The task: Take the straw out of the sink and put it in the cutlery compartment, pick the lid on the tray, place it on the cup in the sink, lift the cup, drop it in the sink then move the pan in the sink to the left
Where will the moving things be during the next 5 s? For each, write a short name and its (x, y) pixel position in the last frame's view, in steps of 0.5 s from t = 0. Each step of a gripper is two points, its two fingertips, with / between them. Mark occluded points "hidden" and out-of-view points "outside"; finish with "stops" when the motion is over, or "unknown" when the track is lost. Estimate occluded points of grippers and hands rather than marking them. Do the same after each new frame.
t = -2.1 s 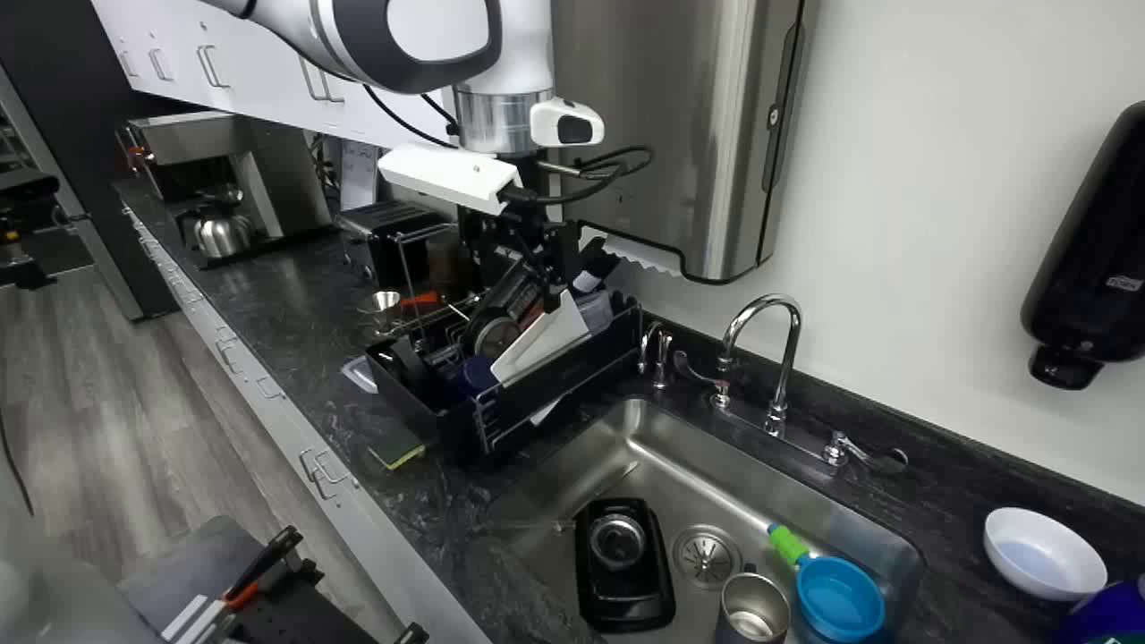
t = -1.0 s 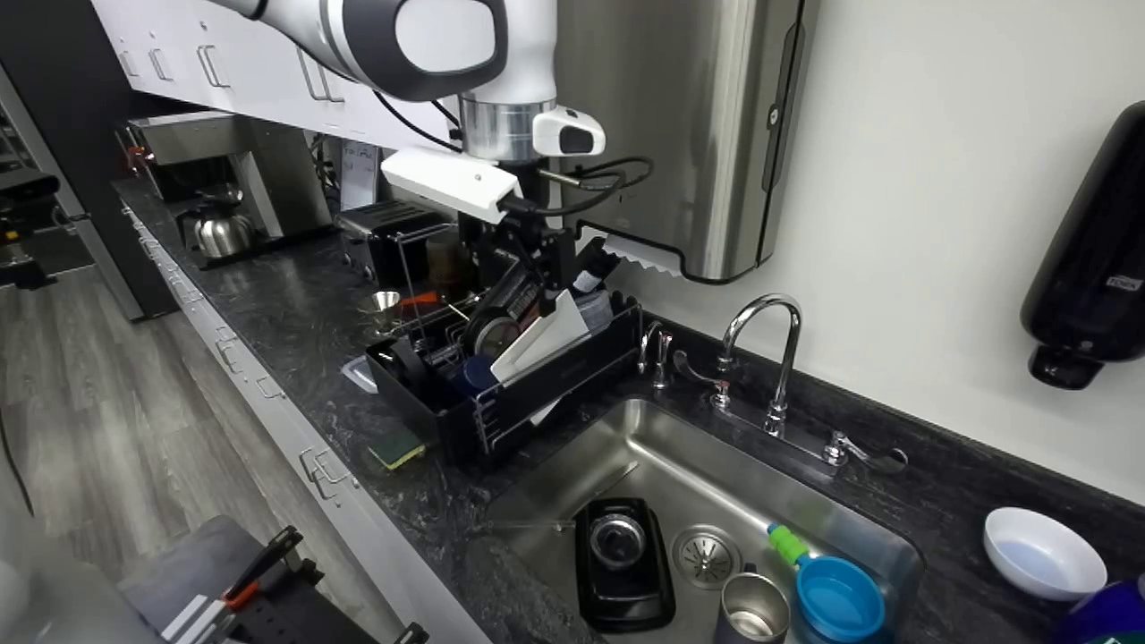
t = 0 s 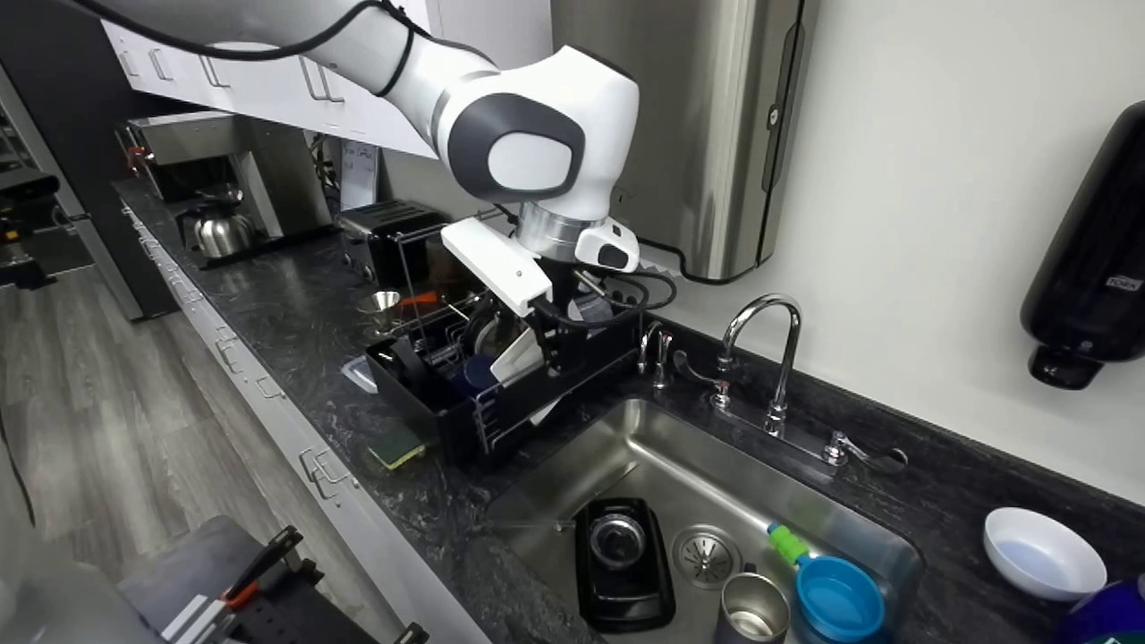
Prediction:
gripper: (548, 384)/(507, 344) (554, 395)/(517, 354) (559, 425)/(526, 381) (566, 461)/(534, 418) (569, 464)/(537, 422) (572, 467)/(540, 425) (579, 475)/(547, 434) (559, 489)/(529, 446) (557, 519)/(529, 474) (558, 522)/(531, 476) (547, 528)/(521, 481)

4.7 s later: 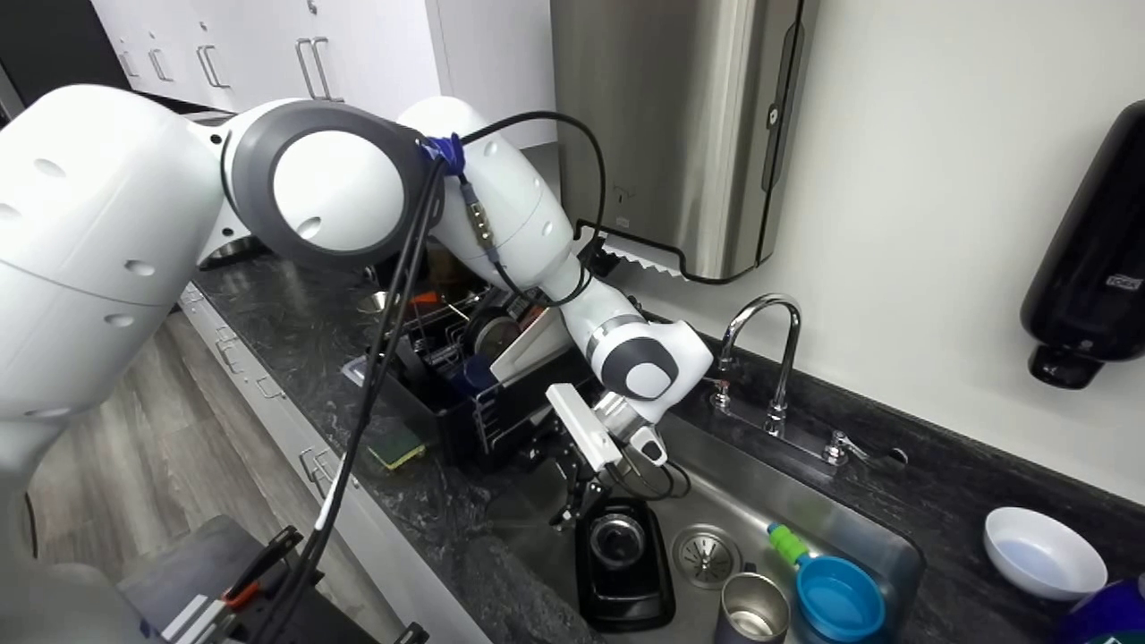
gripper: (555, 522)/(528, 476) (544, 528)/(518, 482) (536, 532)/(512, 486) (534, 533)/(510, 487) (546, 549)/(523, 500) (552, 552)/(529, 503) (544, 546)/(520, 499) (543, 557)/(515, 513) (545, 558)/(514, 516) (543, 555)/(511, 514) (532, 558)/(507, 525)

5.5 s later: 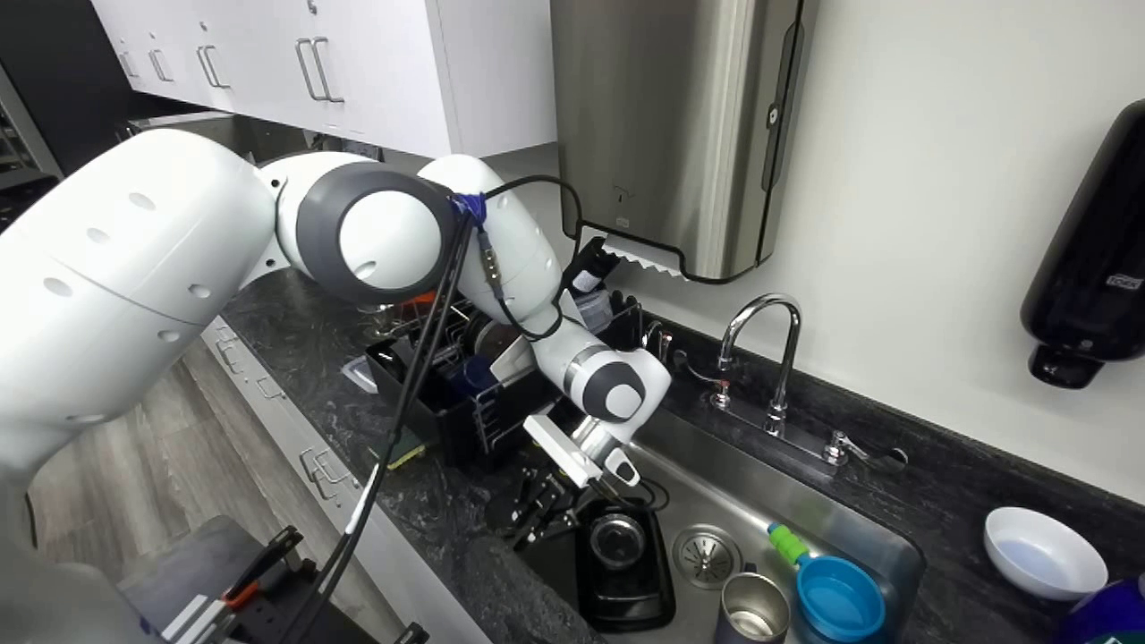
thin dark straw: (530, 531) (538, 523) (553, 496) (544, 505) (526, 507) (506, 506) (483, 484) (457, 459) (424, 429) (396, 393) (387, 368)
gripper: (520, 550)/(511, 538) (527, 535)/(522, 530) (544, 502)/(539, 497) (536, 512)/(532, 507) (524, 533)/(519, 527) (502, 516)/(498, 509) (470, 496)/(467, 488) (457, 476)/(455, 468) (424, 442)/(422, 433) (400, 405)/(398, 396) (399, 379)/(399, 370)

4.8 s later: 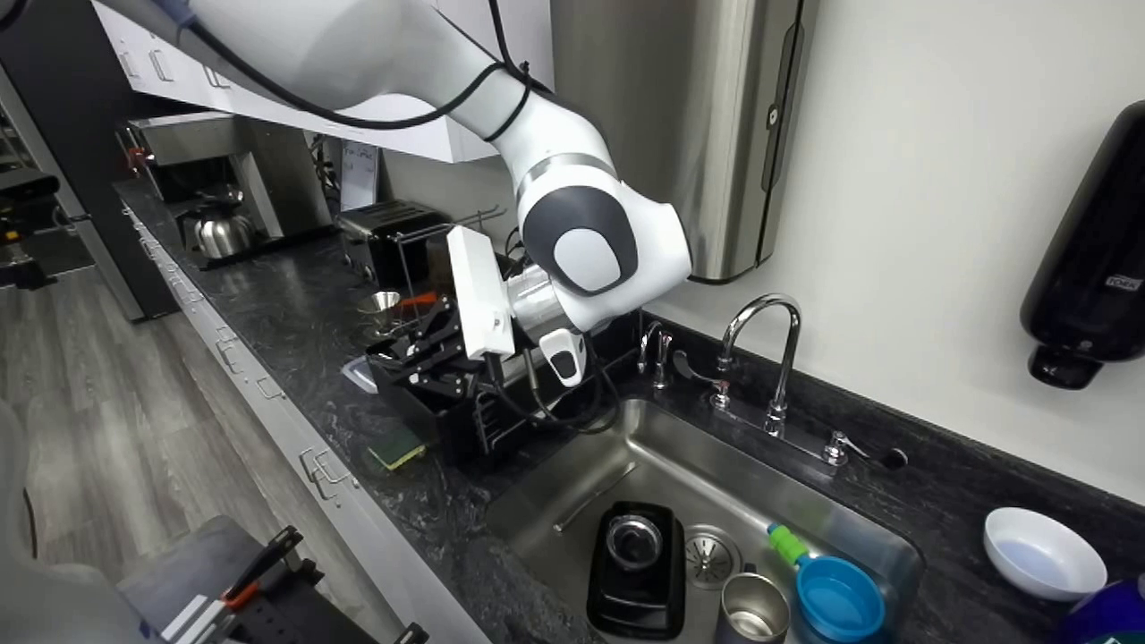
thin dark straw: (386, 370) (388, 364) (390, 370) (386, 373) (374, 379) (347, 371) (326, 326) (328, 309) (330, 292) (334, 284) (342, 292)
gripper: (400, 385)/(399, 376) (397, 377)/(397, 369) (396, 382)/(396, 373) (396, 382)/(396, 373) (389, 393)/(390, 384) (357, 391)/(358, 382) (327, 342)/(330, 333) (317, 299)/(320, 290) (321, 287)/(325, 279) (328, 300)/(332, 293) (334, 307)/(338, 300)

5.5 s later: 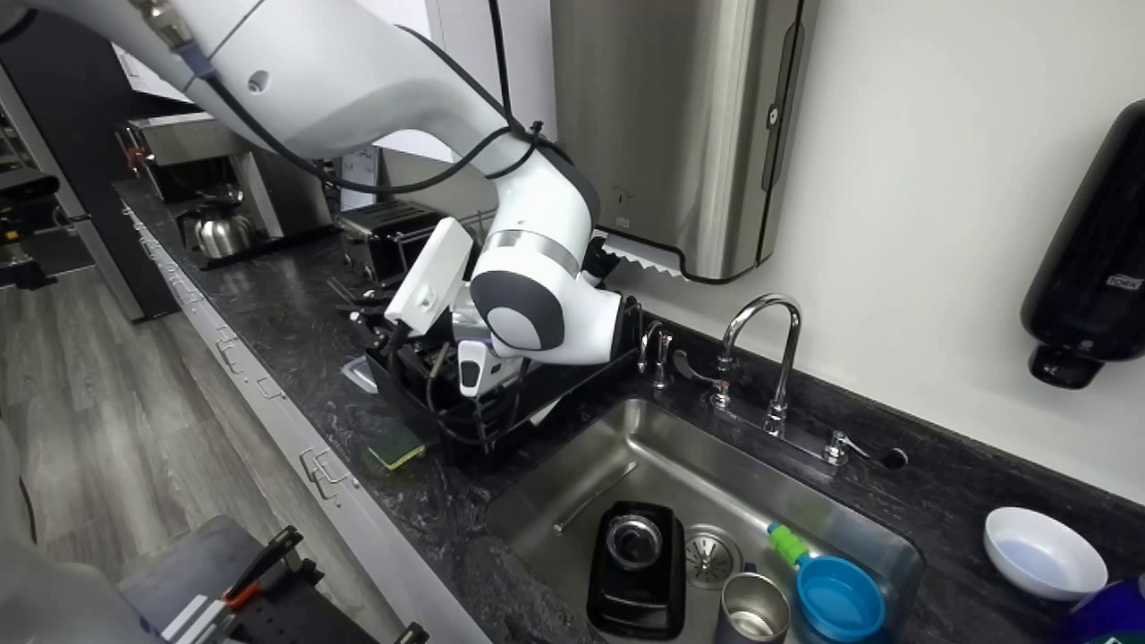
thin dark straw: (351, 301) (356, 310) (362, 317) (367, 324) (374, 337) (380, 344) (387, 351) (396, 358) (401, 364) stops
gripper: (344, 315)/(348, 308) (351, 325)/(355, 318) (356, 329)/(360, 323) (362, 332)/(366, 325) (367, 338)/(371, 331) (373, 347)/(377, 341) (379, 356)/(383, 350) (387, 363)/(391, 357) (395, 370)/(399, 364) (396, 373)/(403, 363) (393, 386)/(417, 351)

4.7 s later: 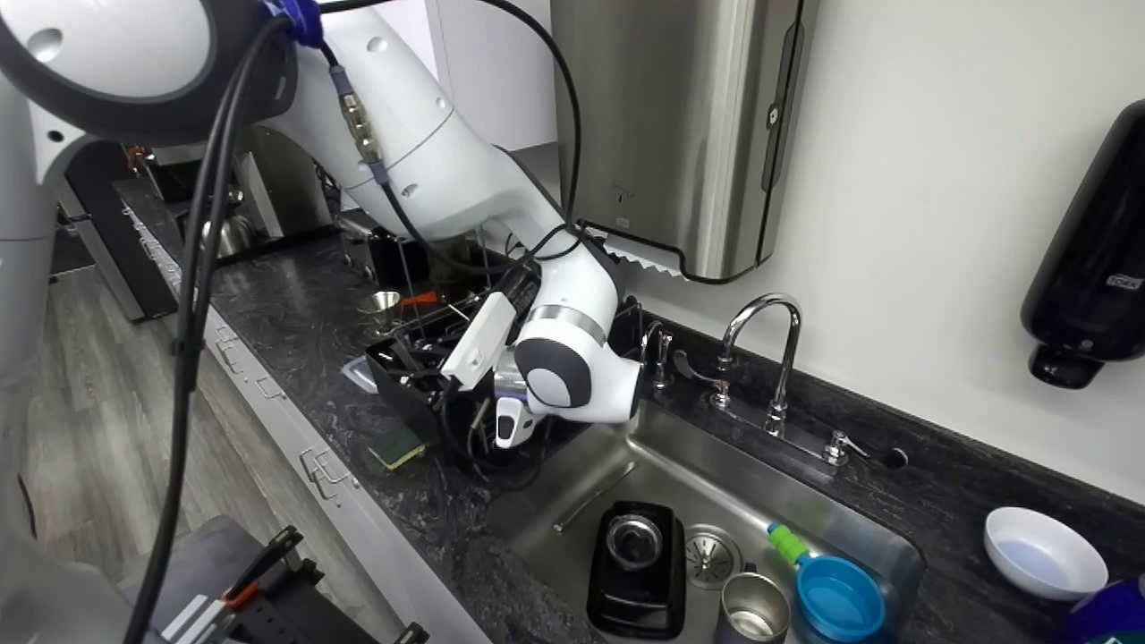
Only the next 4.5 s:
gripper: (394, 378)/(408, 359) (395, 389)/(423, 348) (407, 388)/(438, 342) (409, 381)/(438, 331) (395, 435)/(403, 369) (428, 453)/(415, 387) (457, 456)/(432, 395) (481, 450)/(451, 395) (508, 448)/(478, 397) (533, 462)/(505, 411)

